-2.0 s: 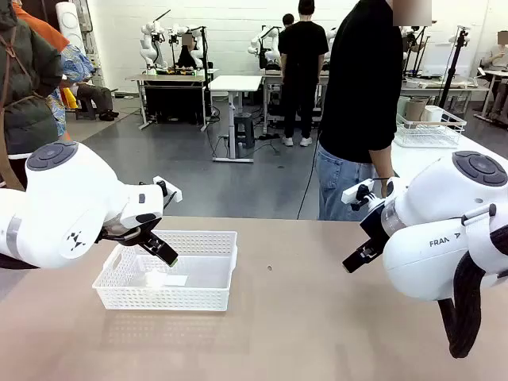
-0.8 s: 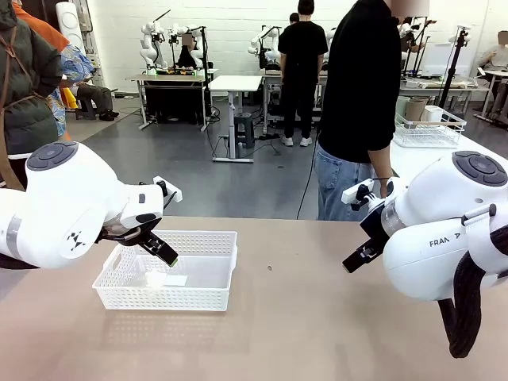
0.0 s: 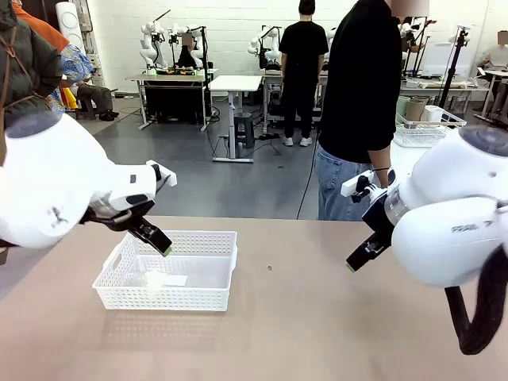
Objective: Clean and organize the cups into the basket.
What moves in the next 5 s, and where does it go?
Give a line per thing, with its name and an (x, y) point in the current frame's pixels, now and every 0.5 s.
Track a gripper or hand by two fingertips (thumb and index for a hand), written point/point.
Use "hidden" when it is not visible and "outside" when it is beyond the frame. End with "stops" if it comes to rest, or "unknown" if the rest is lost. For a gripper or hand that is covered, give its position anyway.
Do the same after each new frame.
brown cup: (415, 112) (415, 112) hidden hidden hidden hidden (431, 77) hidden hidden hidden (405, 103)
blue towel: hidden hidden hidden (465, 155) (460, 97) (450, 99) (439, 100) (434, 106) (429, 106) (423, 106) (421, 118)
hand on the left: (392, 198)/(389, 210) (447, 156)/(454, 162) (467, 166)/(475, 171) (477, 139)/(485, 137) (457, 73)/(466, 80) (447, 77)/(455, 84) (436, 82)/(445, 88) (433, 82)/(441, 89) (422, 80)/(431, 86) (415, 82)/(426, 87) (426, 95)/(435, 102)
hand on the right: outside outside outside outside (437, 69)/(445, 72) outside outside outside (420, 84)/(428, 89) outside outside
robot's left gripper: (165, 252)/(139, 235) (99, 292)/(77, 263) (79, 303)/(60, 269) (74, 266)/(63, 252) (7, 200)/(24, 221) outside outside stops
robot's right gripper: (381, 250)/(353, 270) (433, 285)/(405, 313) (441, 282)/(414, 312) (436, 278)/(416, 287) (460, 234)/(466, 203) outside outside stops

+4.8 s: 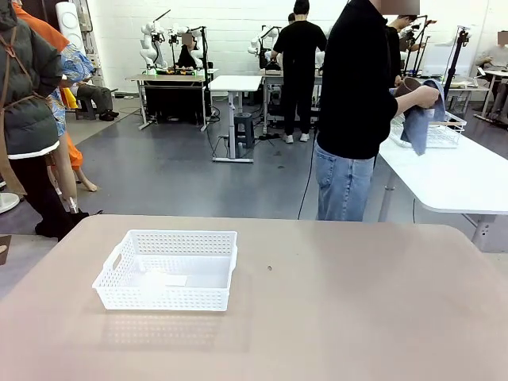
brown cup: (407, 92) (402, 118) (429, 211) (392, 257) (384, 267) stops
blue towel: (421, 114) (420, 125) (427, 127) (426, 134) (422, 134) (409, 124) (405, 118) (410, 116) (414, 115) (416, 120) (417, 119)
hand on the left: (429, 89)/(437, 95) (422, 105)/(431, 111) (428, 189)/(443, 187) (401, 224)/(395, 244) (427, 195)/(440, 205) (420, 128)/(430, 135) (415, 97)/(421, 104) (420, 95)/(426, 101) (424, 93)/(431, 98) (431, 98)/(439, 103) (425, 94)/(434, 94)
hand on the right: outside outside (423, 110)/(436, 116) (424, 112)/(435, 121) (421, 111)/(431, 120) (408, 98)/(416, 103) (403, 91)/(411, 94) (406, 90)/(414, 93) (408, 90)/(417, 92) (412, 93)/(422, 96) (410, 90)/(419, 92)
robot's left gripper: outside outside outside outside outside outside outside (19, 231)/outside (75, 236)/(41, 229) (107, 242)/(70, 238) (114, 247)/(78, 244)
robot's right gripper: outside outside outside outside outside outside outside (497, 252)/outside stops

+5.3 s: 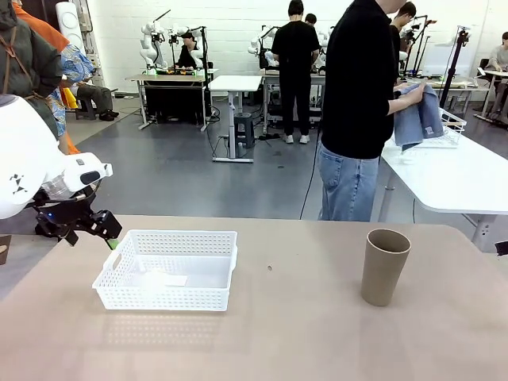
blue towel: (418, 115) (416, 105) (427, 98) (426, 98) (428, 103) (430, 104) (433, 105) (431, 105) (429, 106) stops
hand on the left: (417, 87)/(425, 81) (420, 74)/(427, 77) (427, 68)/(435, 76) (419, 75)/(427, 83) (427, 76)/(436, 93) (430, 76)/(440, 94) (433, 77)/(443, 95) (431, 76)/(441, 95) (435, 77)/(439, 97) stops
hand on the right: (406, 85)/(414, 86) outside (405, 67)/(413, 70) outside (406, 86)/(414, 87) (408, 84)/(417, 86) (410, 83)/(419, 86) (410, 86)/(418, 86) (411, 84)/(419, 86) (411, 86)/(419, 87) (409, 89)/(417, 89)
robot's left gripper: (113, 246)/(77, 243) (127, 247)/(92, 240) (133, 256)/(96, 248) (127, 261)/(91, 253) (119, 274)/(82, 265) (118, 273)/(80, 264) (118, 274)/(80, 266) (117, 283)/(80, 275) (115, 291)/(78, 285) (117, 296)/(80, 289) (115, 301)/(77, 294)
robot's right gripper: (498, 251)/outside (469, 268)/(484, 285) (445, 278)/(461, 298) (437, 282)/(453, 302) (422, 278)/(436, 301) (415, 265)/(420, 289) (415, 266)/(420, 289) (411, 261)/(416, 285) (400, 252)/(407, 279) (398, 255)/(404, 281) (387, 261)/(392, 286)

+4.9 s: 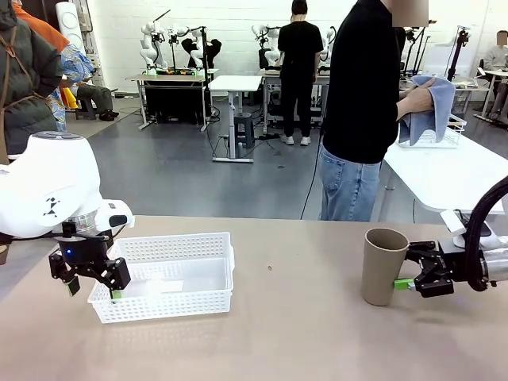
white perforated basket: (162, 276) (162, 276) (162, 276) (162, 276) (162, 276) (162, 276) (163, 276) (164, 276) (166, 275) (179, 275) (215, 279)
brown cup: (383, 266) (379, 264) (378, 264) (378, 266) (378, 268) (379, 272) (379, 276) (379, 276) (381, 273) (395, 252) (411, 222)
robot's left gripper: (115, 301)/(77, 293) (118, 298)/(76, 299) (121, 296)/(79, 299) (122, 300)/(80, 302) (123, 304)/(81, 307) (120, 305)/(88, 307) (118, 305)/(92, 307) (108, 307)/(102, 307) (107, 305)/(105, 305) (117, 300)/(115, 300) (150, 298)/(148, 298)
robot's right gripper: (389, 260)/(394, 285) (383, 262)/(389, 287) (383, 262)/(388, 287) (380, 264)/(386, 286) (376, 265)/(384, 287) (368, 273)/(378, 294) (367, 277)/(378, 296) (368, 286)/(369, 288) (368, 276)/(379, 296) (386, 246)/(395, 267) (408, 200)/(414, 220)

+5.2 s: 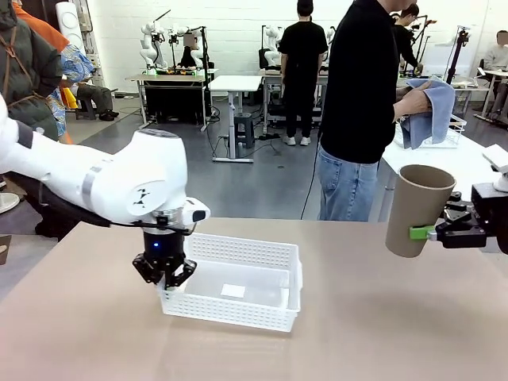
white perforated basket: (229, 281) (254, 280) stops
brown cup: (418, 210) (416, 213) (390, 206) (364, 199) (336, 202) (300, 242) (287, 254) (283, 266) (280, 277) (279, 283) (279, 288)
blue towel: (428, 112) (426, 111) (427, 109) (428, 107) (427, 105) (420, 103) (420, 104) (424, 105) (428, 107) hidden hidden
hand on the left: (430, 82)/(433, 100) (429, 80)/(433, 99) (429, 81)/(433, 99) (429, 81)/(433, 100) (427, 82)/(431, 100) (418, 86)/(425, 99) (418, 86)/(425, 99) (425, 86)/(429, 101) (432, 86)/(433, 102) stops
robot's left gripper: (166, 297)/(165, 297) (191, 299)/(189, 299) stops
robot's right gripper: (403, 212)/(410, 233) (402, 215)/(409, 235) (402, 215)/(409, 235) (389, 212)/(397, 236) (327, 206)/(330, 230) (300, 248)/(305, 272) (295, 245)/(299, 269) (293, 247)/(299, 273) (284, 275)/(289, 301) (282, 280)/(283, 306) (278, 279)/(279, 305)

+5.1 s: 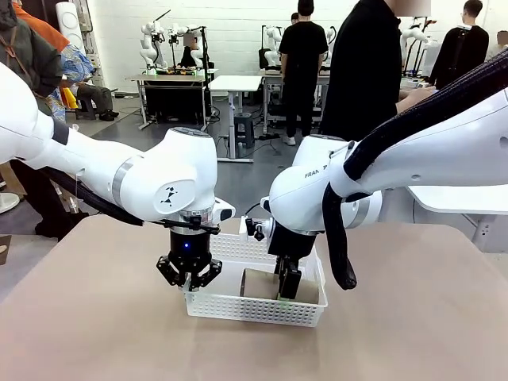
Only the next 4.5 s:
green cup: hidden hidden (409, 118) (410, 115) (412, 115) (414, 130) (415, 190) (387, 253) (388, 259) (388, 264)
blue towel: hidden hidden (433, 127) (434, 128) (433, 128) (428, 126) (430, 131) (429, 137) (426, 130) (422, 123)
hand on the left: (436, 86)/(440, 98) outside (425, 95)/(431, 106) (438, 95)/(444, 105) (446, 96)/(454, 104) (435, 108)/(443, 116) (428, 162)/(430, 177) (406, 217)/(395, 234) (416, 165)/(411, 180) (426, 113)/(428, 125)
hand on the right: (406, 92)/(414, 94) outside (406, 94)/(414, 97) (406, 94)/(415, 97) (409, 93)/(418, 94) (415, 93)/(424, 92) (424, 104)/(436, 109) (429, 111)/(441, 117) (426, 103)/(437, 106) (423, 95)/(432, 94)
robot's right gripper: (278, 279)/(279, 306) (282, 262)/(281, 288) (344, 190)/(344, 220) (439, 207)/(446, 240) (450, 224)/(459, 254) (452, 222)/(461, 252) (452, 223)/(461, 253) (452, 223)/(461, 253) (452, 223)/(461, 253) (450, 227)/(461, 257)

